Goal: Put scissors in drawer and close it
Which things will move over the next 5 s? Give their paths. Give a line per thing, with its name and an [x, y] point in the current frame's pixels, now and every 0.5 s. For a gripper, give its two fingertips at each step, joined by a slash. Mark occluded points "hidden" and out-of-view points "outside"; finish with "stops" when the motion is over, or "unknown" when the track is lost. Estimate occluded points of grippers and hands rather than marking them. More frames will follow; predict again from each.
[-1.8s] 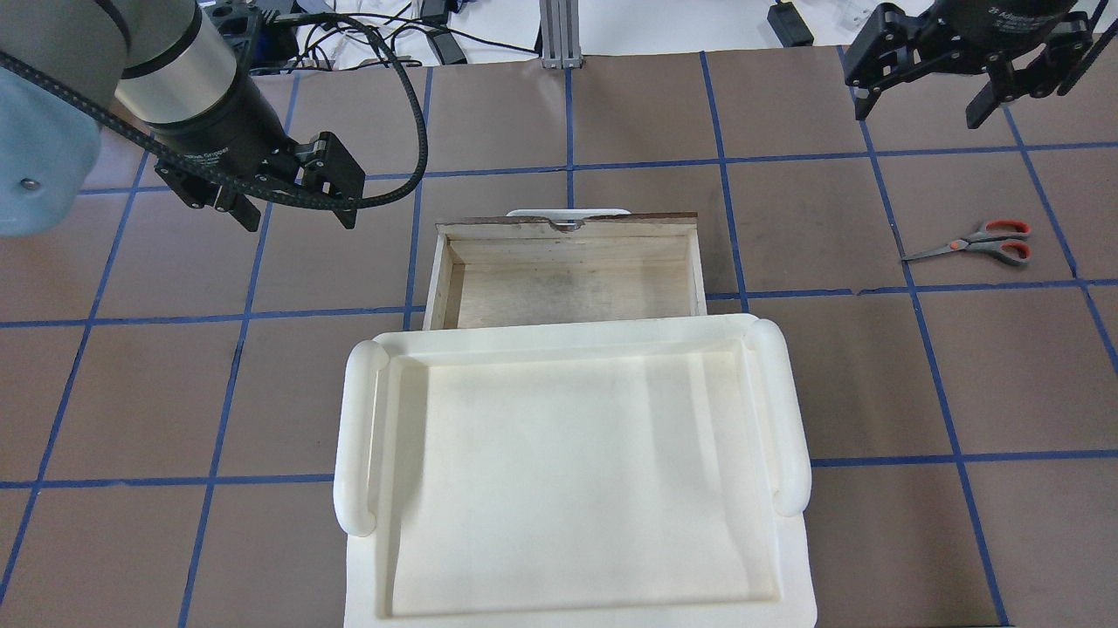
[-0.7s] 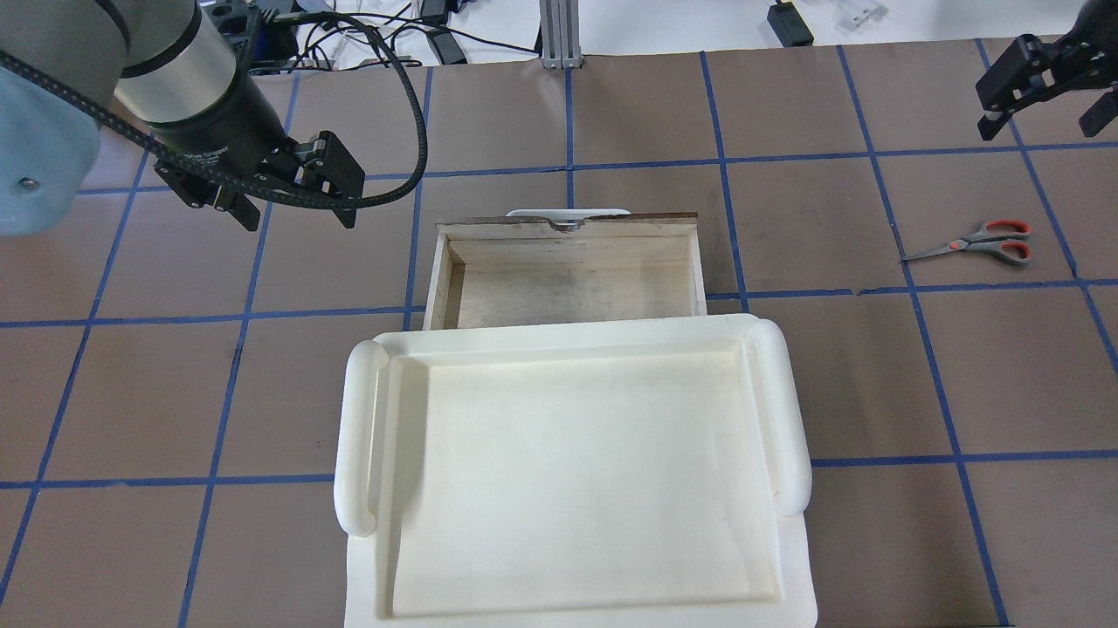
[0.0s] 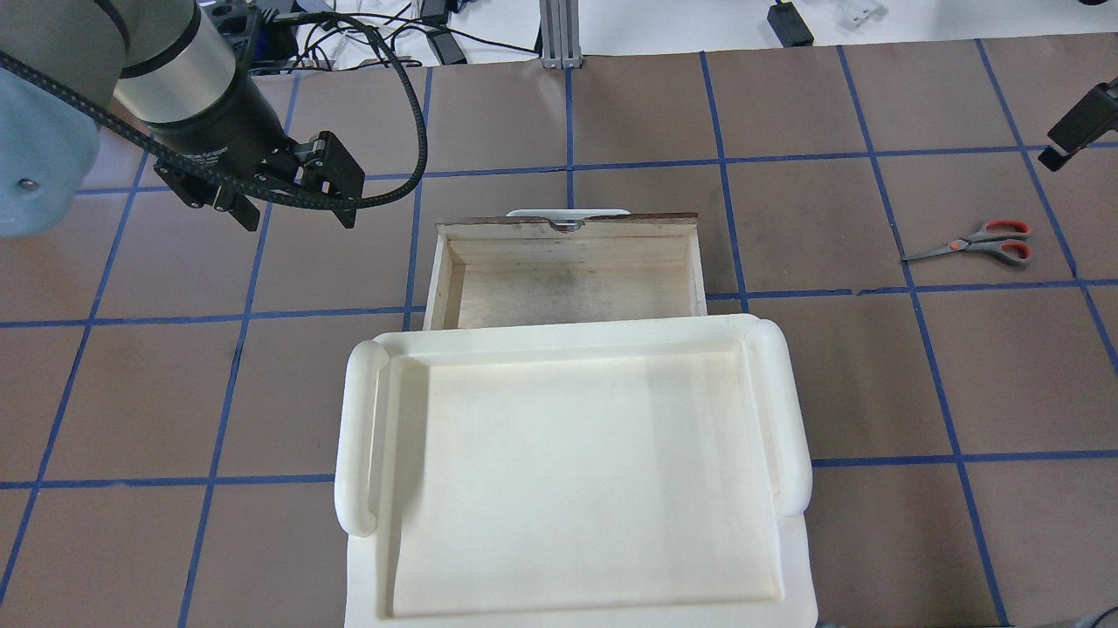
robot's right gripper: [1049, 160]/[1113, 127] [1052, 182]/[1074, 131] [1044, 215]/[1025, 159] [1043, 231]/[1015, 175] [1046, 250]/[1013, 196] [1036, 268]/[1005, 217] [1014, 265]/[989, 214] [1002, 266]/[980, 215] [989, 266]/[968, 216] [989, 262]/[969, 214] [982, 261]/[967, 223]

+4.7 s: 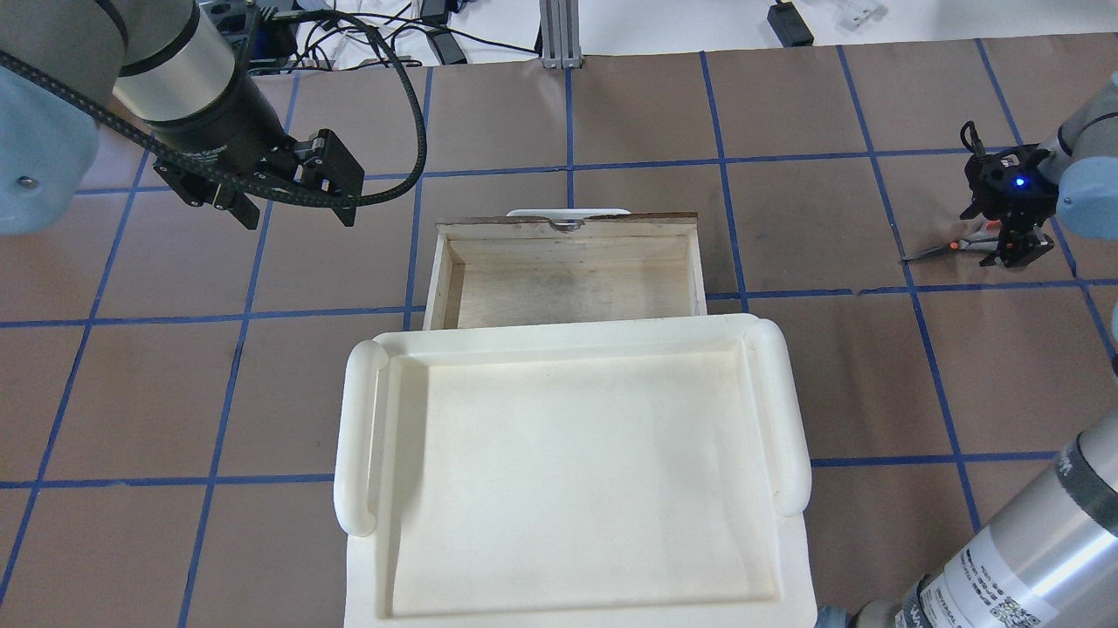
scissors with orange and grey handles: [978, 244] [985, 235] [992, 226] [991, 210] [938, 177] [834, 167] [690, 187] [608, 230] [587, 255] [566, 268] [571, 290]
robot's right gripper: [987, 262]/[968, 217] [979, 257]/[968, 229] [981, 251]/[974, 233] [989, 221]/[981, 202] [942, 183]/[935, 161] [834, 175]/[830, 151] [685, 202]/[684, 176] [606, 247]/[606, 221] [593, 270]/[595, 246] [571, 282]/[573, 258] [557, 287]/[566, 235]

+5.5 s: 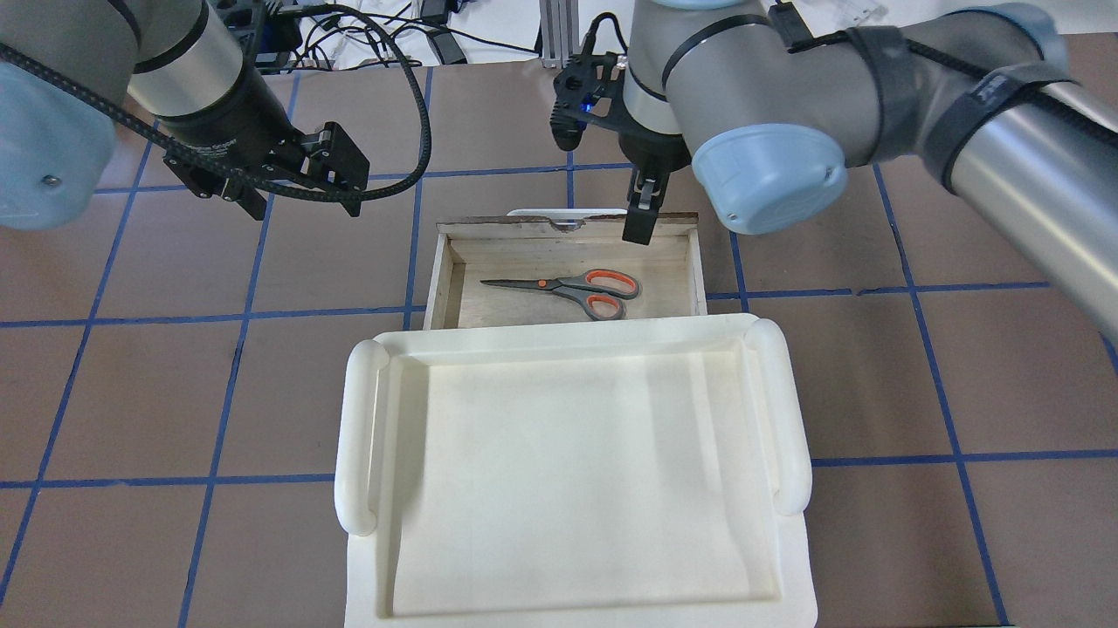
scissors with orange and grey handles: [571, 290] [571, 290] [571, 290] [571, 290] [571, 290] [571, 290] [571, 290] [571, 290] [569, 291] [566, 296] [566, 313]
robot's left gripper: [267, 214]/[354, 210] [322, 188]/[403, 175] [429, 158]/[501, 144] [482, 143]/[549, 127] [511, 161]/[574, 146] [529, 191]/[589, 180] [536, 219]/[595, 210] [536, 230]/[594, 222] [533, 242]/[590, 235] [538, 241]/[597, 234] [538, 241]/[602, 235]
robot's right gripper: [632, 238]/[648, 169] [728, 198]/[772, 141] [787, 178]/[863, 152] [802, 175]/[892, 172] [815, 173]/[906, 176] [823, 166]/[916, 173] [826, 165]/[919, 171] [833, 164]/[926, 172] [843, 164]/[936, 172] stops

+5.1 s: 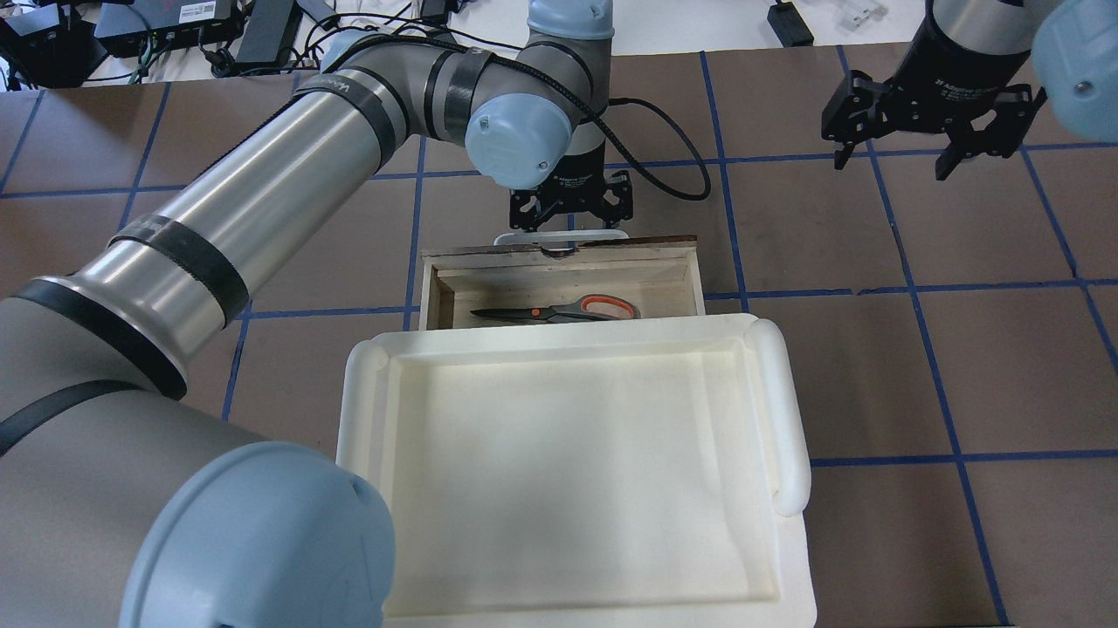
wooden drawer with white handle: [562, 304] [557, 324] [558, 352] [562, 382] hidden hidden hidden hidden hidden hidden hidden
robot's left gripper: [537, 243]/[601, 237] [528, 262]/[594, 257] [520, 292]/[589, 290] [511, 330]/[582, 330] [509, 344]/[581, 346] [514, 292]/[589, 290] [449, 221]/[533, 212] [320, 184]/[410, 176] [239, 195]/[334, 189] [236, 180]/[329, 170] [262, 200]/[352, 181]
robot's right gripper: [842, 162]/[935, 172] [841, 169]/[935, 178] [843, 170]/[937, 179] [844, 170]/[938, 179] [844, 169]/[938, 178] [845, 170]/[939, 179] [845, 172]/[939, 180] [844, 172]/[938, 180] [822, 172]/[915, 181] [794, 176]/[886, 187] [793, 176]/[886, 187]

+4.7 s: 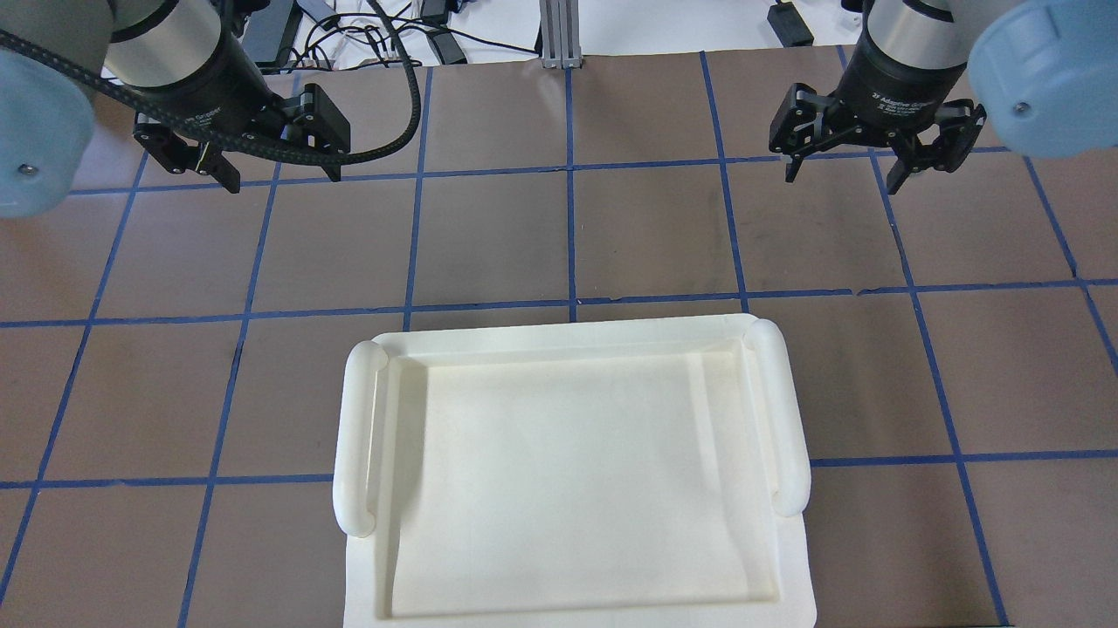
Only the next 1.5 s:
robot's left gripper: [241, 185]/[334, 173] [271, 202]/[359, 181] stops

